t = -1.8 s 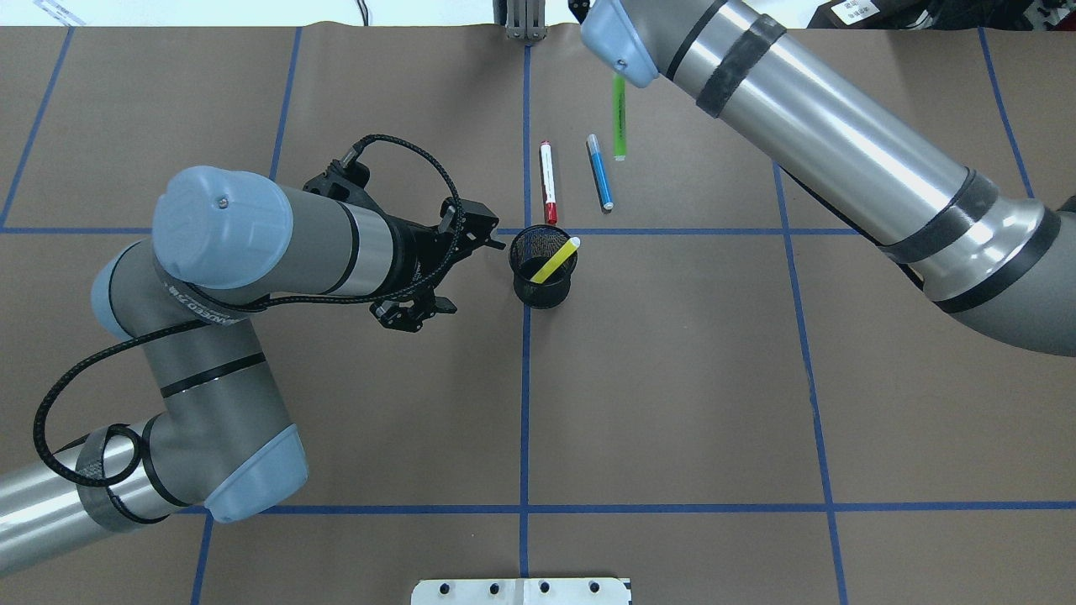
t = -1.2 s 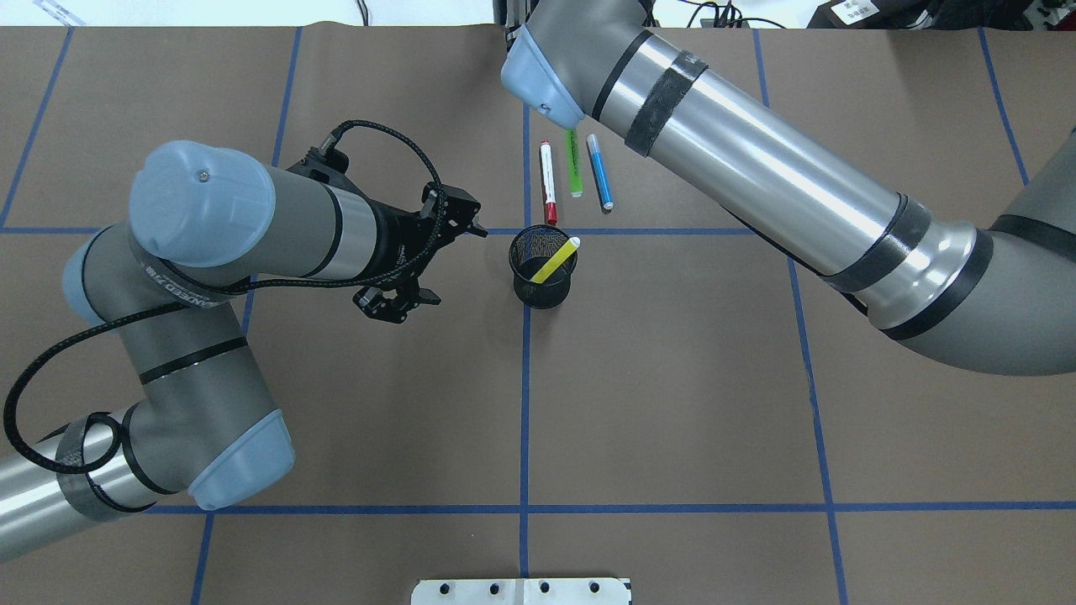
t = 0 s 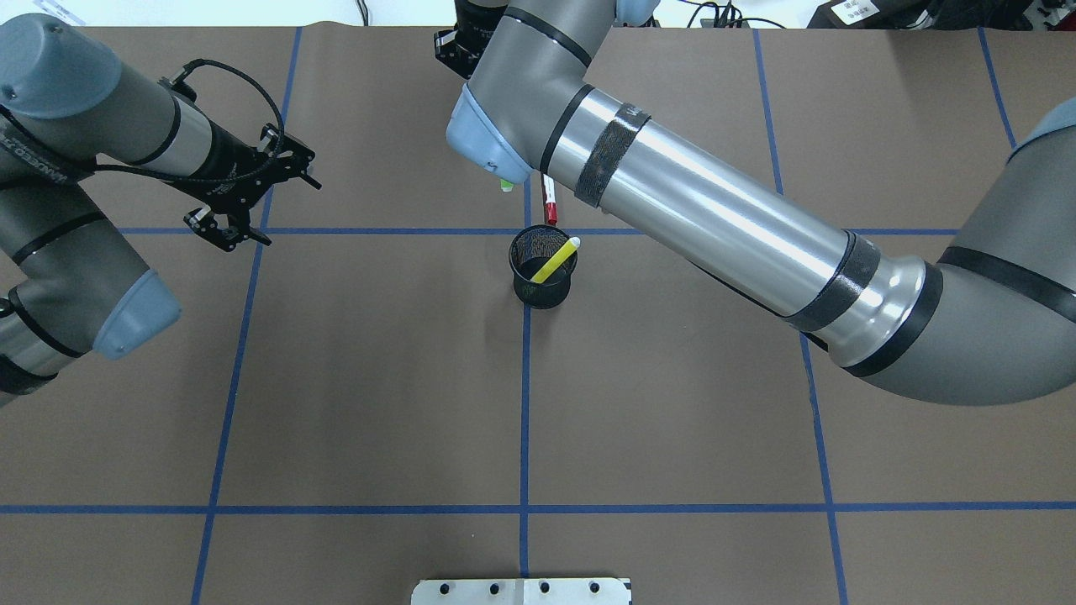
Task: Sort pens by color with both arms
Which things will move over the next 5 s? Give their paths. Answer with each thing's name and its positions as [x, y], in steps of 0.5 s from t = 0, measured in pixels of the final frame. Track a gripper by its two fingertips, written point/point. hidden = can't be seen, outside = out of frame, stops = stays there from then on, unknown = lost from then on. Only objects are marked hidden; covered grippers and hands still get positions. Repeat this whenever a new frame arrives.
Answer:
green marker: [504, 151] [503, 156] hidden hidden [526, 170] [536, 170] [536, 170] [536, 170] hidden hidden hidden
robot's left gripper: [272, 239]/[317, 188] [252, 229]/[298, 179] [252, 226]/[296, 175] [263, 221]/[302, 165] [279, 215]/[305, 152] [297, 204]/[307, 138] [399, 206]/[393, 140] [526, 261]/[518, 194] [561, 256]/[551, 191] [572, 268]/[563, 207] [579, 282]/[571, 225]
robot's right gripper: [494, 89]/[507, 88] [497, 96]/[509, 96] [503, 96]/[515, 96] [495, 95]/[508, 95] [482, 91]/[515, 90] [496, 67]/[538, 68] [633, 91]/[702, 97] [801, 87]/[872, 93] [939, 91]/[1012, 95] [1043, 72]/outside outside

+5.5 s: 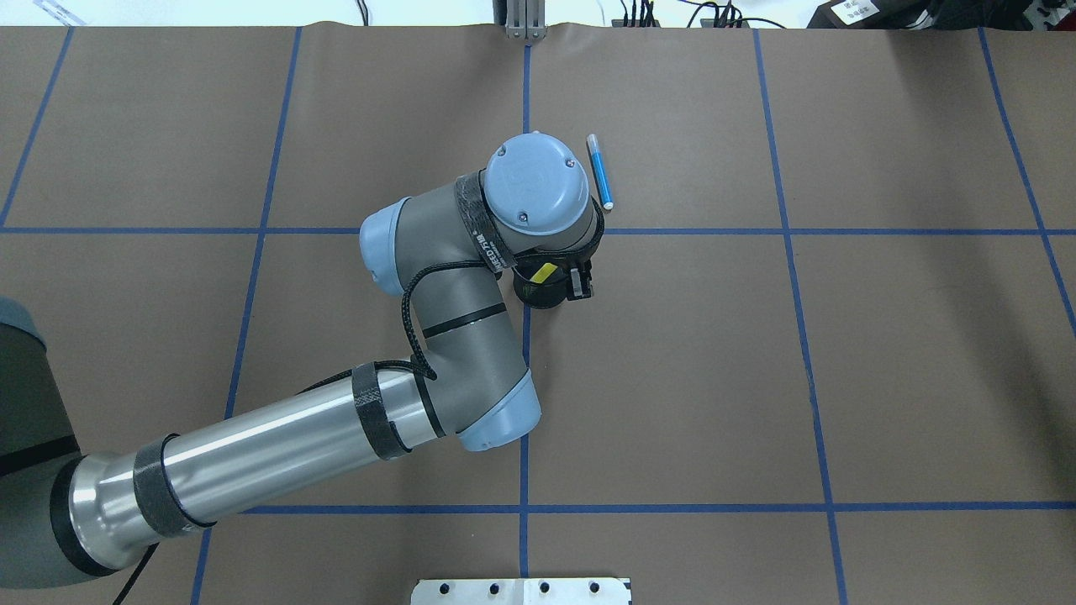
yellow marker: [555, 259] [555, 259] [555, 259] [555, 259] [546, 253] [544, 244] [551, 217] hidden hidden [537, 105] [497, 101]
robot's left gripper: [584, 277]/[577, 230] [586, 272]/[581, 225] [575, 258]/[570, 215] [572, 254]/[568, 219] [572, 244]/[571, 230] [575, 241]/[575, 228] [585, 213]/[584, 199] [594, 165]/[598, 150] [575, 149]/[584, 137] [547, 137]/[557, 129] [495, 138]/[505, 133]

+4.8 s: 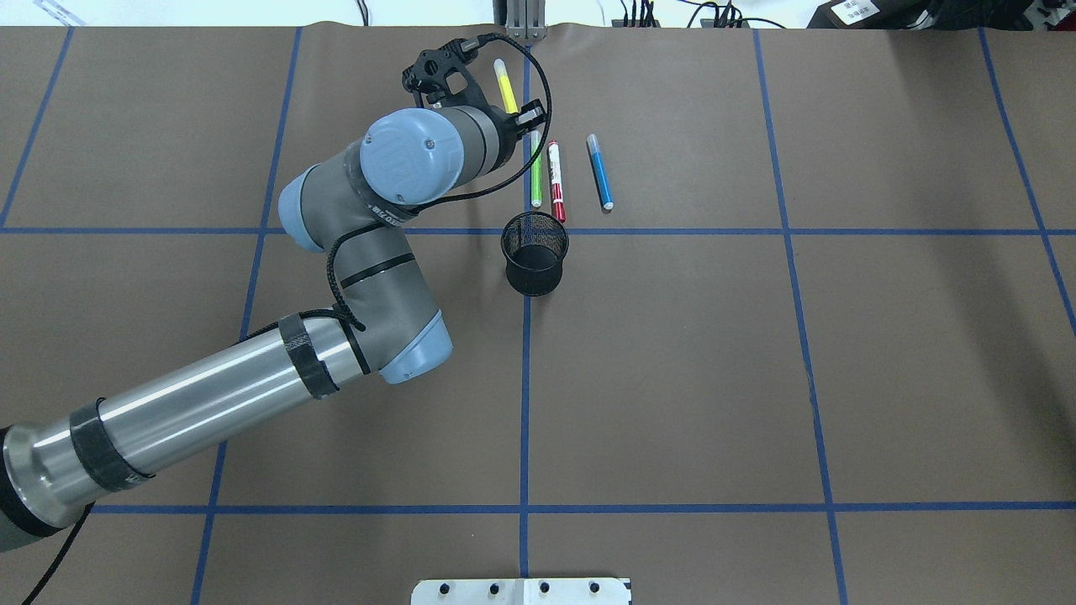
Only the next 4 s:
yellow marker: [508, 96] [476, 111] [475, 151] [476, 160] stops
robot's left gripper: [512, 133]/[523, 127] [477, 149]/[487, 145] [458, 152]/[496, 140] [442, 146]/[500, 134] [348, 160]/[416, 155] [189, 155]/[261, 156] [40, 172]/[111, 176] outside outside

